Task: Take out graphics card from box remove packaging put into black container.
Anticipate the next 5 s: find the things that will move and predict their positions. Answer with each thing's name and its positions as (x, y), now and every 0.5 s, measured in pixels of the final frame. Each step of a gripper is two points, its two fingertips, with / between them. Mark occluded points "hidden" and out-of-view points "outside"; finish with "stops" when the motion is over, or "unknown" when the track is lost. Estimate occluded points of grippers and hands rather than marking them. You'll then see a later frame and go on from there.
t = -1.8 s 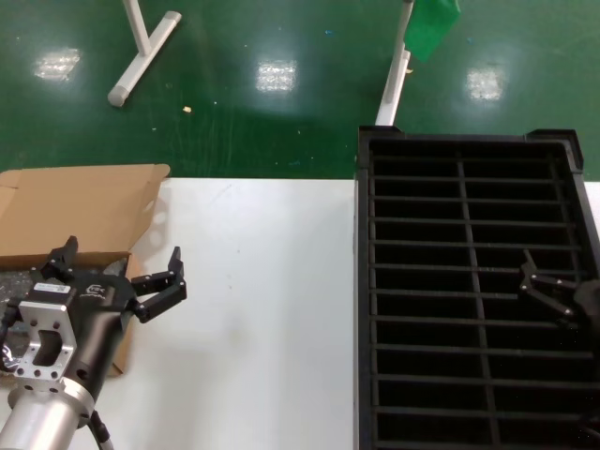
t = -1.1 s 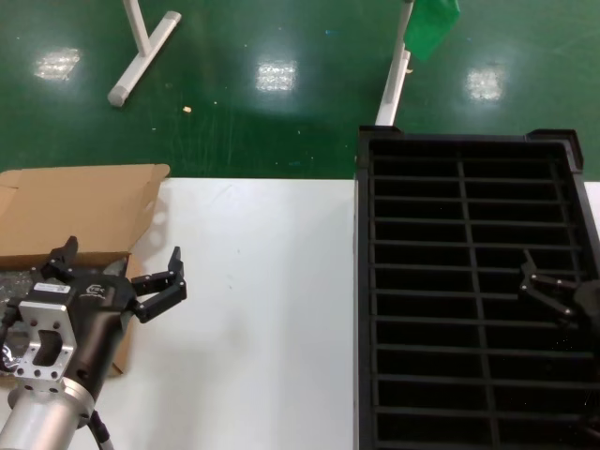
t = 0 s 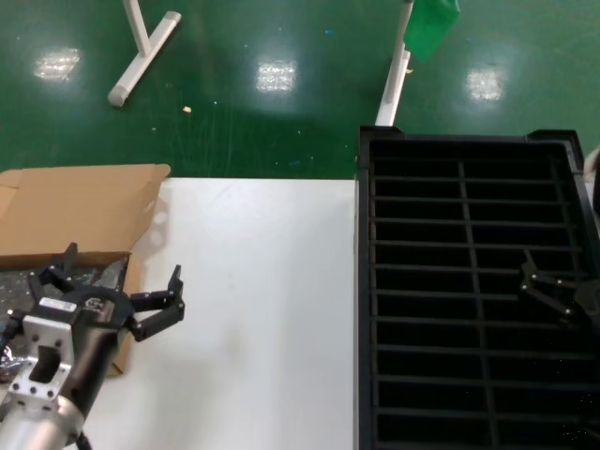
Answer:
translucent anti-static bag: (45, 305) (45, 305) (45, 305) (45, 305) (45, 305) (45, 304) (45, 303) (45, 302) (45, 302) (43, 301) (42, 286)
robot's left gripper: (72, 251)/(171, 271) outside/(94, 301) outside/(15, 354) outside/(15, 372) outside/(29, 355) outside/(24, 347) (4, 278)/(30, 335) (17, 289)/(30, 318) (22, 308)/(27, 319) (20, 308)/(22, 313) (19, 274)/(21, 279)

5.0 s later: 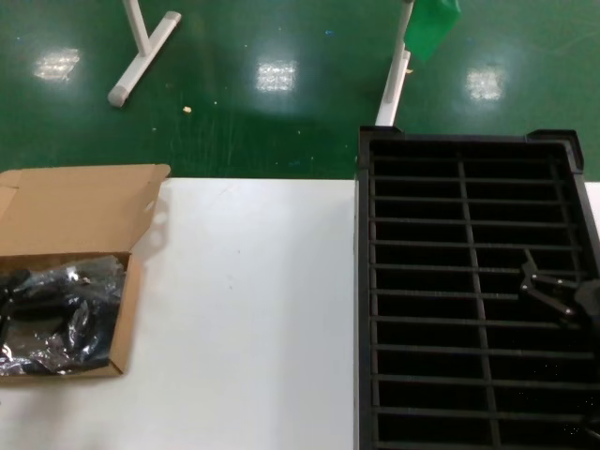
translucent anti-static bag: (42, 286) (59, 236) (133, 218) (246, 221) (274, 250) (272, 324) (281, 349) (293, 360) (305, 370) (338, 366) (357, 374)
graphics card: hidden (64, 217) (133, 220) (249, 224) (277, 251) (275, 325) (283, 350) (294, 359) (305, 368) (335, 364) (353, 371)
robot's left gripper: (19, 274)/(21, 279) (7, 222)/(10, 227) (122, 191)/(126, 196) (237, 190)/(239, 196) (260, 225)/(261, 232) (255, 310)/(256, 317) (281, 335)/(281, 342) (286, 351)/(286, 358) (291, 351)/(292, 359) (326, 343)/(327, 351) (348, 353)/(349, 361)
robot's right gripper: (531, 258)/outside (531, 258)/outside (548, 246)/outside (561, 255)/outside (535, 325)/outside (488, 411)/(544, 344) (464, 422)/(488, 376) (442, 387)/(452, 369) (435, 373)/(439, 367) (440, 379)/(444, 373) (446, 379)/(450, 373)

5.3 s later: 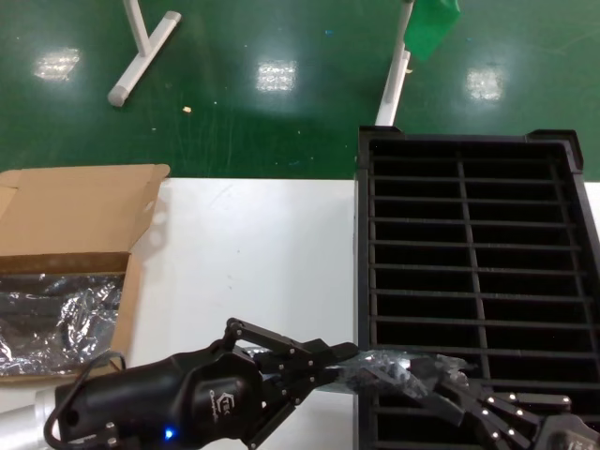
translucent anti-static bag: (357, 376) (361, 388) (356, 396) (355, 400) (357, 401) (364, 401) (369, 396) (374, 390) (371, 391) (361, 394) (355, 398)
graphics card: (354, 373) (354, 386) (350, 394) (349, 398) (350, 399) (355, 400) (358, 400) (360, 399) (359, 401) (349, 403) (345, 407)
robot's left gripper: (347, 352)/(348, 359) (343, 364)/(344, 372) (340, 375)/(341, 383) (339, 380)/(340, 388) (339, 378)/(340, 386) (347, 378)/(348, 386) (355, 372)/(356, 381) (360, 381)/(361, 390) (359, 383)/(360, 392) (348, 380)/(349, 388) (345, 378)/(346, 387)
robot's right gripper: (453, 388)/(456, 382) (450, 391)/(454, 385) (436, 404)/(440, 397) (425, 399)/(428, 393) (417, 404)/(422, 395) (405, 414)/(417, 388) (401, 429)/(430, 365) (400, 416)/(426, 361) (403, 400)/(415, 375) (411, 399)/(417, 385) (403, 410)/(410, 397)

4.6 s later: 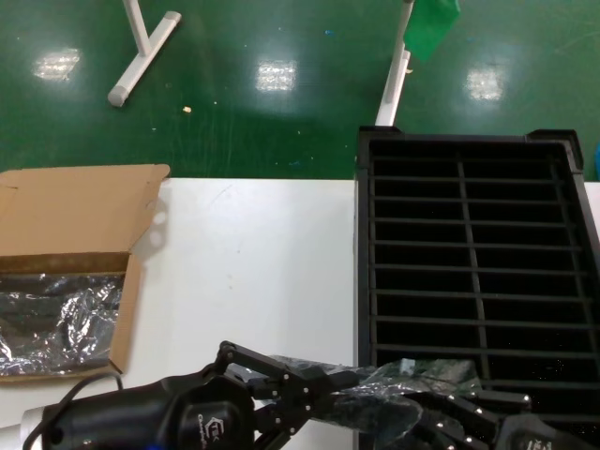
translucent anti-static bag: (358, 395) (354, 399) (349, 403) (348, 405) (351, 404) (345, 407) (337, 409) (326, 405) (310, 396) (289, 381) (279, 376)
graphics card: (347, 404) (344, 408) (341, 411) (341, 413) (344, 413) (344, 415) (342, 417) (346, 414) (359, 408) (389, 399) (443, 384)
robot's left gripper: (346, 380)/(347, 388) (345, 378)/(346, 386) (342, 373)/(343, 381) (341, 373)/(342, 381) (344, 374)/(345, 382) (342, 375)/(343, 383) (338, 371)/(339, 380) (325, 375)/(326, 383) (304, 367)/(305, 375) (276, 367)/(277, 375) (260, 375)/(262, 382)
robot's right gripper: (411, 400)/(417, 386) (402, 414)/(408, 400) (402, 422)/(407, 409) (404, 418)/(409, 405) (404, 422)/(410, 408) (402, 426)/(410, 404) (398, 418)/(403, 404) (409, 411)/(414, 398) (428, 407)/(434, 393) (459, 385)/(464, 372) (509, 365)/(514, 351)

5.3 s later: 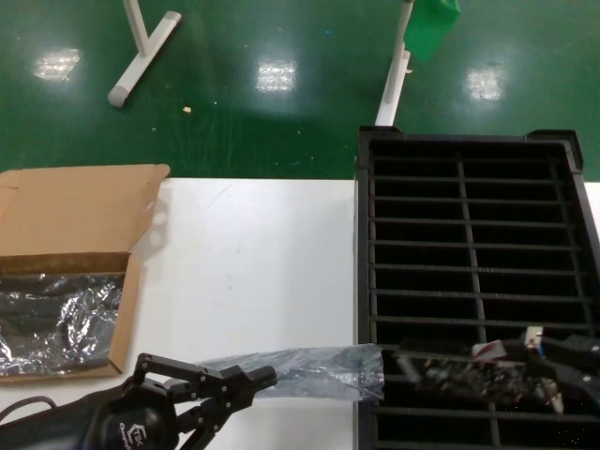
translucent anti-static bag: (278, 375) (278, 366) (277, 360) (274, 357) (269, 357) (265, 358) (263, 361) (263, 360) (263, 359) (266, 361) (259, 363)
graphics card: (481, 374) (546, 341) (571, 383) (587, 410) (588, 414) (589, 419) (590, 424) (589, 427) (588, 431) (590, 438) (587, 441)
robot's left gripper: (261, 374)/(264, 382) (261, 366)/(263, 373) (262, 360)/(264, 367) (253, 359)/(255, 366) (243, 357)/(246, 365) (248, 360)/(250, 367) (245, 363)/(247, 370) (245, 361)/(248, 368) (247, 362)/(249, 369) (251, 362)/(253, 369) (242, 365)/(245, 373)
robot's right gripper: (546, 355)/(551, 340) outside outside outside outside outside outside outside outside outside outside

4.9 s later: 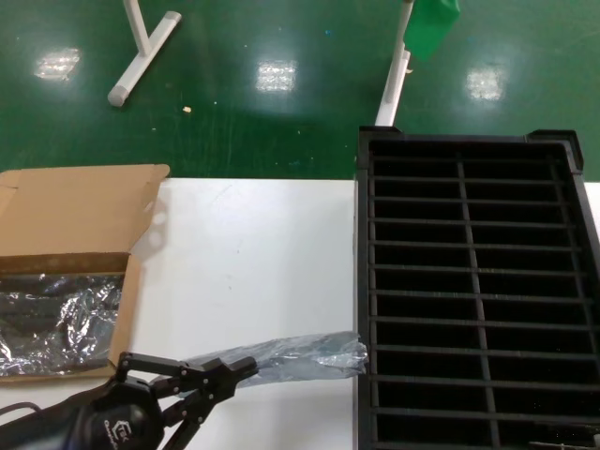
translucent anti-static bag: (260, 363) (256, 364) (255, 368) (255, 360) (232, 339) (205, 317) (216, 328) (216, 306) (224, 304) stops
graphics card: (588, 441) (586, 442) (581, 441) (575, 438) stops
robot's left gripper: (243, 365)/(246, 372) (239, 367)/(242, 374) (238, 370)/(241, 378) (238, 366)/(241, 373) (216, 334)/(219, 341) (186, 329)/(188, 335) (189, 303)/(193, 311) (187, 289)/(201, 319) (174, 272)/(208, 324) (147, 259)/(209, 322) (122, 252)/(203, 299)
robot's right gripper: outside outside outside outside outside outside outside (597, 351)/outside (561, 316)/outside (540, 290)/outside (530, 272)/outside

